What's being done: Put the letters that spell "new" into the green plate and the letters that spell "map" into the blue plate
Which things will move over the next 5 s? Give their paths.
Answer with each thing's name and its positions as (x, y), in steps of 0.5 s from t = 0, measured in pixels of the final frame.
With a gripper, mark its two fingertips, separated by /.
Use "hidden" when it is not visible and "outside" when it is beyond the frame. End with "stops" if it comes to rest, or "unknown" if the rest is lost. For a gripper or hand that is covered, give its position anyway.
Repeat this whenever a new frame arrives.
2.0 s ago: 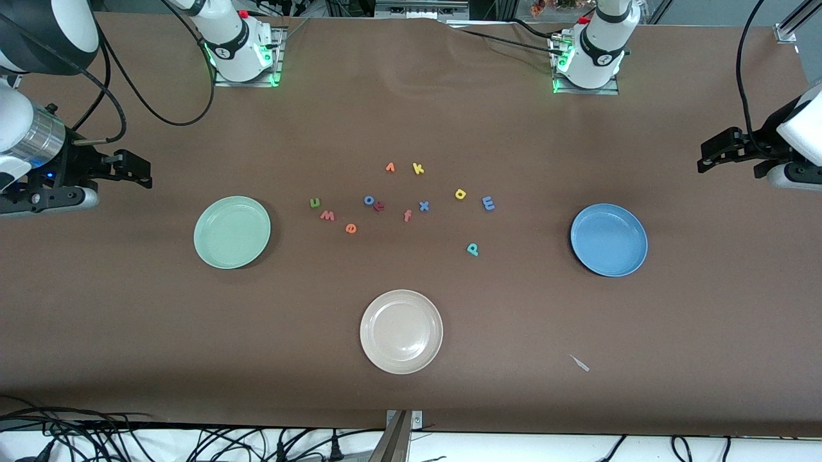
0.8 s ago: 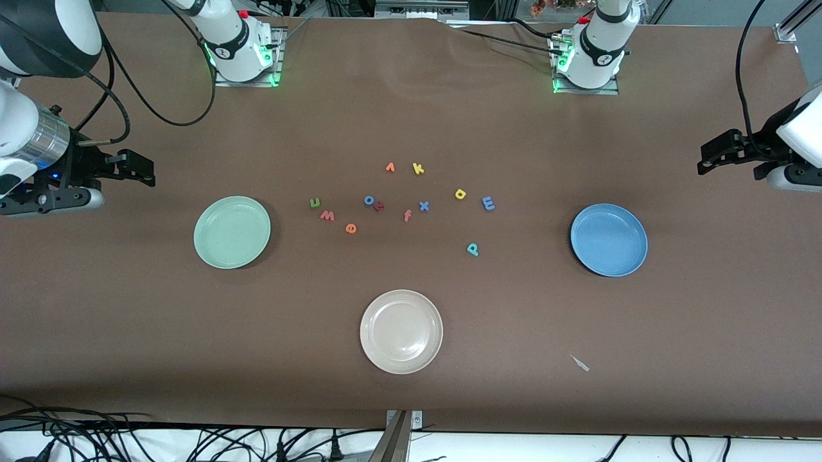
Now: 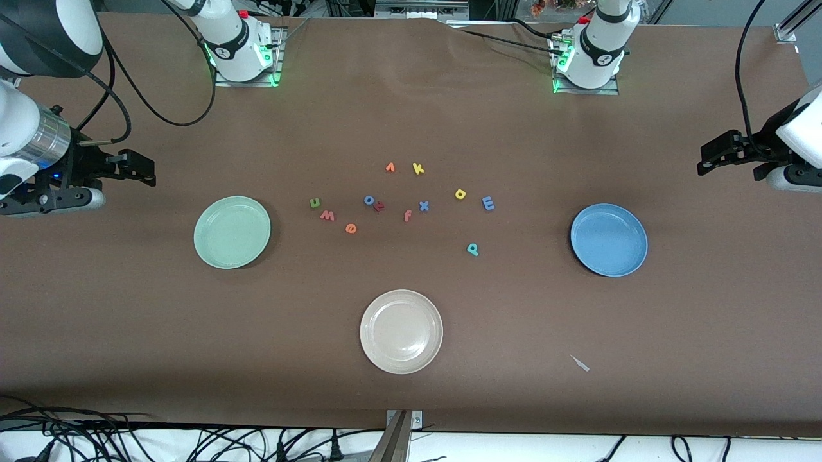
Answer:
robot's left gripper: (700, 170)/(752, 175) (700, 172)/(753, 176) (700, 173)/(752, 177) (699, 173)/(752, 177) (700, 173)/(752, 178) (700, 173)/(752, 178) (698, 174)/(750, 178) (698, 174)/(750, 178) (698, 174)/(750, 178) (691, 176)/(742, 181) (619, 194)/(665, 204)
robot's right gripper: (103, 188)/(152, 182) (104, 187)/(153, 182) (104, 187)/(153, 182) (105, 187)/(153, 182) (105, 187)/(154, 182) (105, 187)/(154, 182) (105, 187)/(154, 182) (105, 187)/(154, 182) (113, 186)/(160, 181) (151, 187)/(195, 182) (204, 195)/(244, 191)

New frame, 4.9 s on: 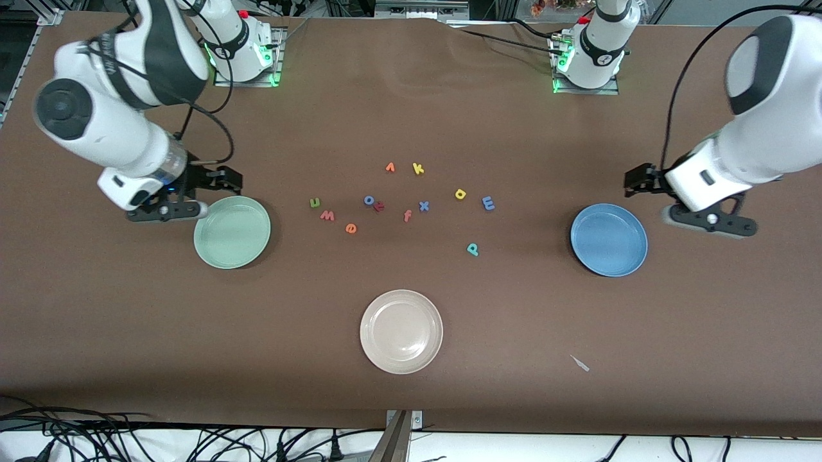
robot's left gripper: (628, 192)/(675, 202) (537, 205)/(579, 208) (491, 205)/(526, 201) (473, 206)/(504, 197) (474, 209)/(500, 201) (475, 208)/(495, 202) (481, 206)/(491, 203) (490, 207)/(499, 204) (549, 221)/(559, 221) (596, 230)/(606, 234) (590, 235)/(612, 245)
robot's right gripper: (196, 194)/(237, 191) (247, 198)/(285, 193) (274, 200)/(308, 193) (293, 201)/(324, 194) (301, 202)/(331, 195) (302, 204)/(326, 199) (307, 205)/(324, 201) (311, 205)/(320, 203) (302, 208)/(311, 207) (239, 214)/(249, 211) (204, 213)/(214, 210)

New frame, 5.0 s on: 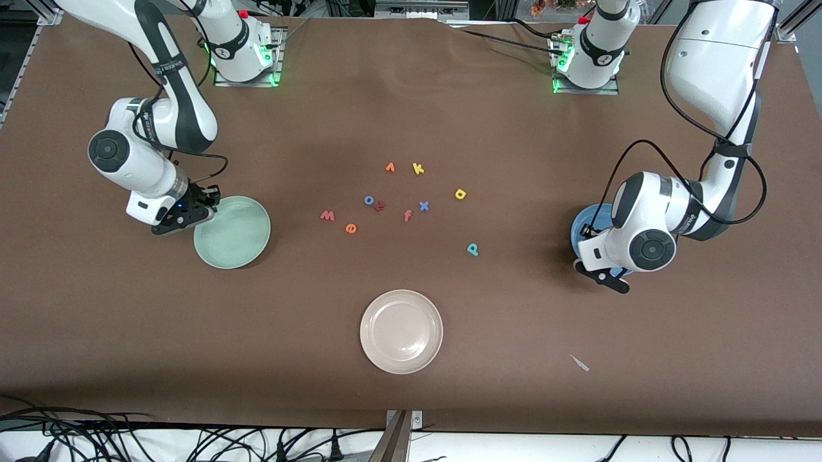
teal letter p: (473, 249) (473, 249) (473, 249) hidden hidden hidden hidden hidden hidden hidden (592, 254)
robot's left gripper: (589, 235)/(612, 246) (531, 245)/(565, 243) (486, 256)/(517, 243) (460, 258)/(487, 241) (457, 260)/(479, 243) (458, 258)/(478, 243) (462, 255)/(474, 246) (467, 252)/(475, 246) (512, 250)/(522, 246) (574, 243)/(585, 244) (599, 241)/(613, 245)
robot's right gripper: (205, 213)/(214, 210) (201, 216)/(220, 209) (224, 216)/(246, 210) (283, 215)/(307, 212) (312, 217)/(335, 219) (315, 216)/(337, 219) (317, 216)/(338, 219) (320, 217)/(336, 219) (319, 219)/(332, 220) (268, 225)/(282, 225) (218, 230)/(232, 228)

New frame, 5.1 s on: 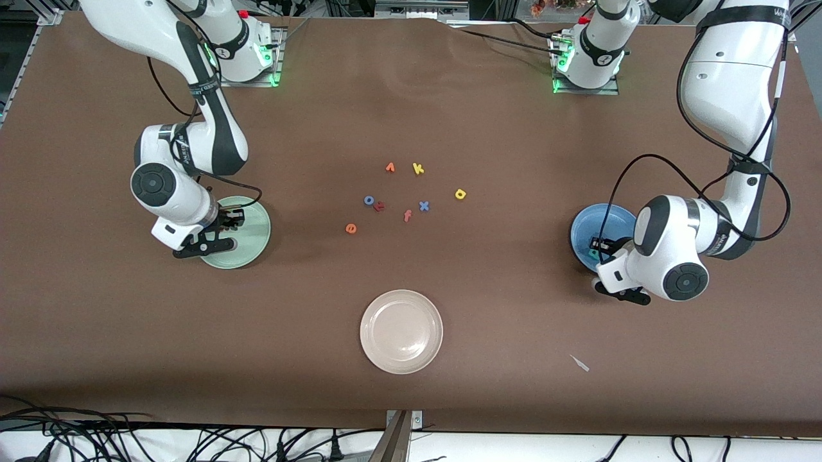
robot's left gripper: (596, 240)/(614, 246) (565, 236)/(601, 241) (509, 227)/(543, 223) (466, 206)/(498, 198) (451, 201)/(480, 191) (450, 198)/(474, 189) (451, 196)/(471, 188) (453, 195)/(465, 191) (457, 200)/(466, 196) (503, 214)/(514, 212) (575, 226)/(587, 227)
robot's right gripper: (219, 230)/(234, 227) (215, 230)/(241, 225) (250, 226)/(276, 224) (317, 222)/(342, 225) (337, 225)/(361, 229) (338, 226)/(361, 230) (343, 228)/(360, 230) (346, 229)/(356, 231) (287, 233)/(298, 232) (234, 226)/(244, 225) (237, 216)/(247, 216)

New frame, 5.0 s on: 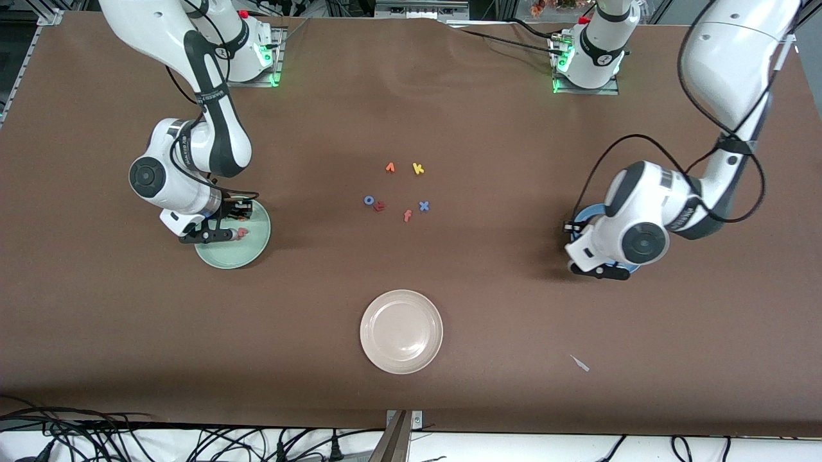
robot's left gripper: (577, 226)/(588, 227) (597, 226)/(617, 234) (621, 226)/(658, 238) (643, 225)/(684, 235) (686, 207)/(733, 210) (699, 166)/(754, 171) (695, 167)/(748, 172) (692, 167)/(744, 173) stops
robot's right gripper: (237, 216)/(247, 215) (247, 215)/(257, 214) (239, 216)/(263, 214) (237, 218)/(265, 215) (205, 223)/(240, 220) (153, 219)/(196, 215) (119, 213)/(168, 208) (111, 189)/(158, 184) (109, 165)/(156, 159) (108, 164)/(156, 158) (93, 156)/(143, 152)

